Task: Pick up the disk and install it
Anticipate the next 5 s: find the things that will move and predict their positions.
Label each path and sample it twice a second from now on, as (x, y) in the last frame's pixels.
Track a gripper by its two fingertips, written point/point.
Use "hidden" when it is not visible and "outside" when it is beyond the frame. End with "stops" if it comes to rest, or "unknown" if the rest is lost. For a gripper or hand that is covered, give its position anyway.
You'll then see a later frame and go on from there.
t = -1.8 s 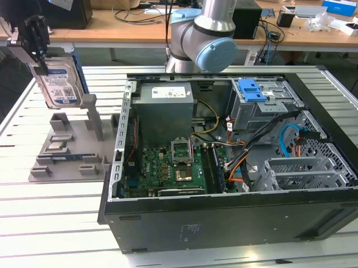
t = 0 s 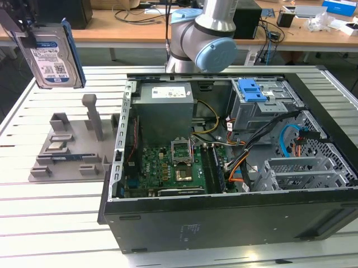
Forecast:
hard disk in blue caddy: (51, 56) (50, 53) (47, 45) (44, 38) (41, 31) (39, 23) (37, 20) (38, 20) (41, 20) (61, 20) (80, 20)
black robot gripper: (30, 47)/(34, 42) (28, 43)/(32, 38) (24, 35)/(29, 30) (21, 27)/(25, 22) (17, 18)/(22, 14) (13, 9)/(19, 6) (11, 5)/(17, 2) (12, 5)/(17, 2) (16, 5)/(21, 2) (37, 5)/(41, 2) (58, 5)/(62, 2)

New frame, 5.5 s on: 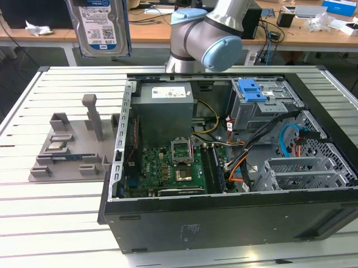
hard disk in blue caddy: (99, 20) (116, 19) (126, 19) (141, 19) (159, 19) (166, 20) (173, 20) (180, 21) (185, 22) (187, 24) (188, 25)
black robot gripper: (80, 5)/(83, 2) (98, 5)/(101, 2) (110, 5)/(112, 2) (127, 5)/(128, 2) (145, 6)/(146, 2) (153, 6)/(153, 3) (161, 7)/(161, 3) (168, 7)/(168, 3) (174, 8)/(174, 4) (175, 10)/(175, 5) (177, 12)/(177, 7)

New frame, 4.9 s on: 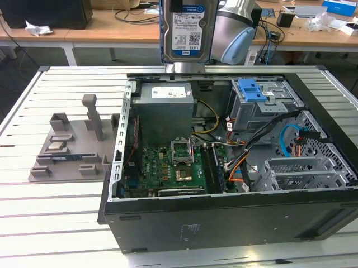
hard disk in blue caddy: (188, 25) (189, 27) (191, 28) (192, 30) (193, 32) (194, 33) (194, 34) (195, 35) (195, 36) stops
black robot gripper: (177, 11)/(177, 7) (178, 13)/(178, 8) (179, 14)/(179, 10) (181, 16)/(180, 11) (181, 17)/(181, 13) (182, 18)/(181, 14) (182, 20)/(182, 15) (183, 20)/(182, 15) (183, 21)/(183, 16) stops

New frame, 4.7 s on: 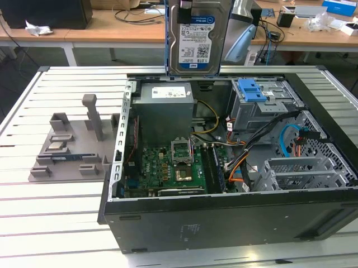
hard disk in blue caddy: (196, 37) (197, 38) (198, 40) (199, 41) (200, 44) (200, 45) (201, 46) (201, 47) (202, 48) (203, 50) (205, 54)
black robot gripper: (184, 23)/(183, 18) (185, 24)/(184, 19) (185, 26)/(185, 21) (186, 28)/(186, 22) (187, 30)/(186, 24) (188, 31)/(187, 26) (188, 32)/(188, 27) (189, 33)/(188, 28) (189, 35)/(189, 29) (190, 37)/(189, 31) (191, 40)/(190, 34)

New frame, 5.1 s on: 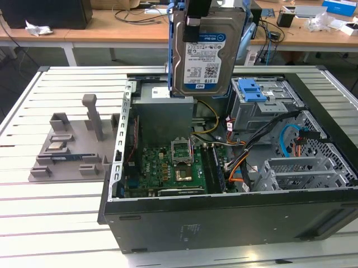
hard disk in blue caddy: (205, 54) (206, 57) (207, 61) (208, 64) (209, 67) (210, 71) (211, 74) (213, 78) (214, 81) (215, 84) (218, 88)
black robot gripper: (191, 41)/(190, 35) (192, 44)/(191, 38) (192, 48)/(192, 41) (193, 51)/(192, 44) (194, 55)/(193, 47) (195, 58)/(194, 51) (196, 62)/(195, 54) (197, 66)/(196, 57) (198, 69)/(197, 61) (199, 73)/(197, 64) (201, 77)/(200, 68)

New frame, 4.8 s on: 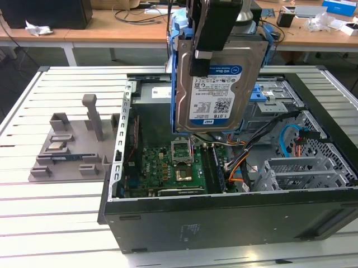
hard disk in blue caddy: (216, 86) (220, 90) (224, 94) (228, 98) (245, 98) (263, 99) (277, 101) (287, 106) (297, 110) (307, 115) (314, 119)
black robot gripper: (199, 75)/(198, 66) (203, 79)/(202, 70) (207, 84)/(205, 74) (211, 88)/(209, 78) (231, 90)/(228, 79) (250, 91)/(246, 81) (267, 94)/(262, 83) (280, 99)/(275, 88) (294, 103)/(287, 93) (307, 108)/(300, 98) (315, 113)/(307, 103)

